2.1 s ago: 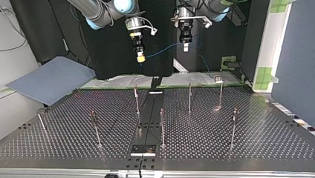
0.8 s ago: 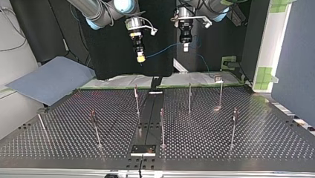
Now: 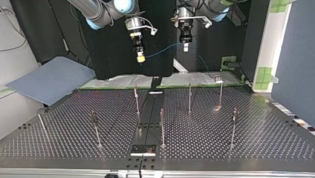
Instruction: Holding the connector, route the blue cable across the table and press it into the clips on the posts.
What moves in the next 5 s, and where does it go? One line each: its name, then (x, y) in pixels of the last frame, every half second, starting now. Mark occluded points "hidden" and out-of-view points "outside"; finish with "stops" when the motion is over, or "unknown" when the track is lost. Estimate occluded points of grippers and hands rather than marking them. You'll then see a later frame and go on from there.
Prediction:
blue cable with connector: (184, 45) (184, 45) (184, 45) (184, 45) (184, 45) (185, 45) (185, 42) (185, 39) (189, 44) (195, 50) (199, 55)
robot's left gripper: (186, 51) (186, 51) (186, 51) (186, 51) (186, 51) (186, 51) (188, 45) (189, 42) (187, 46) (201, 56) (213, 64)
robot's right gripper: (142, 59) (142, 59) (142, 59) (142, 59) (142, 59) (144, 55) (143, 53) (142, 49) (146, 52) (155, 62) (158, 68)

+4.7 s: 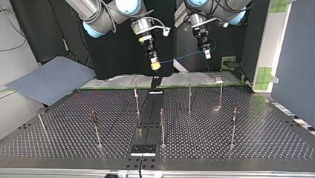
blue cable with connector: (196, 53) (201, 57) (203, 61) (204, 69) (209, 83) (214, 93) (220, 97) (220, 101) (220, 105) (219, 107) (218, 109)
robot's left gripper: (209, 58) (215, 66) (215, 65) (218, 73) (233, 90) (244, 101) (252, 107) (253, 114) (256, 122) (253, 126) (255, 129)
robot's right gripper: (156, 65) (160, 71) (165, 77) (174, 84) (178, 92) (180, 102) (182, 104) (184, 106) (185, 109) (179, 113) (176, 115)

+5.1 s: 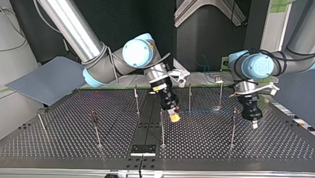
blue cable with connector: (218, 109) (216, 109) (215, 108) (215, 108) (214, 108) (214, 108) (214, 108) (214, 108) (215, 103) (215, 94) (214, 89)
robot's left gripper: (256, 128) (255, 122) (243, 106) (242, 100) (230, 94) (225, 102) (222, 116) (219, 118) (220, 112) (219, 99) (213, 92)
robot's right gripper: (176, 115) (176, 114) (177, 113) (178, 112) (175, 113) (175, 113) (175, 113) (174, 113) (175, 112) (173, 104) (167, 95)

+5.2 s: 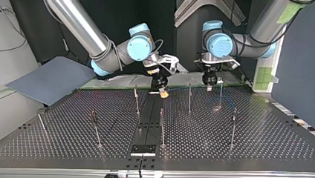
blue cable with connector: (213, 89) (211, 88) (210, 87) (210, 87) (210, 88) (209, 88) (209, 87) (209, 88) (209, 91) (208, 94) (207, 95)
robot's left gripper: (210, 90) (204, 87) (201, 85) (201, 87) (201, 87) (201, 88) (200, 84) (201, 88) (201, 92) (204, 101) (205, 101)
robot's right gripper: (165, 92) (167, 86) (166, 85) (163, 87) (163, 88) (162, 89) (162, 89) (163, 91) (162, 91) (159, 93) (156, 94)

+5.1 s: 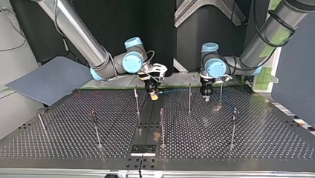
blue cable with connector: (207, 95) (206, 92) (205, 87) (204, 85) (203, 86) (202, 87) (202, 88) (201, 89) (200, 90) stops
robot's left gripper: (206, 99) (202, 90) (198, 84) (189, 82) (180, 86) (176, 89) (175, 92) (174, 94) (174, 93) (173, 95) (173, 99)
robot's right gripper: (156, 94) (153, 94) (152, 94) (150, 94) (149, 94) (149, 94) (148, 94) (147, 95) (147, 95) (145, 98) (139, 100)

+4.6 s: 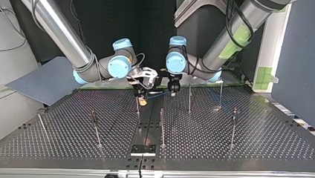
blue cable with connector: (199, 89) (198, 90) (194, 94) (190, 97) (188, 100) (187, 103) (187, 105) (186, 108) (184, 105) (182, 103) (180, 102)
robot's left gripper: (173, 95) (172, 99) (172, 103) (174, 110) (174, 112) (177, 120) (178, 126) (183, 132) (181, 121) (174, 111) (168, 99)
robot's right gripper: (145, 99) (138, 100) (131, 104) (123, 109) (122, 109) (125, 109) (121, 111) (116, 114) (114, 115) (111, 116) (109, 116)

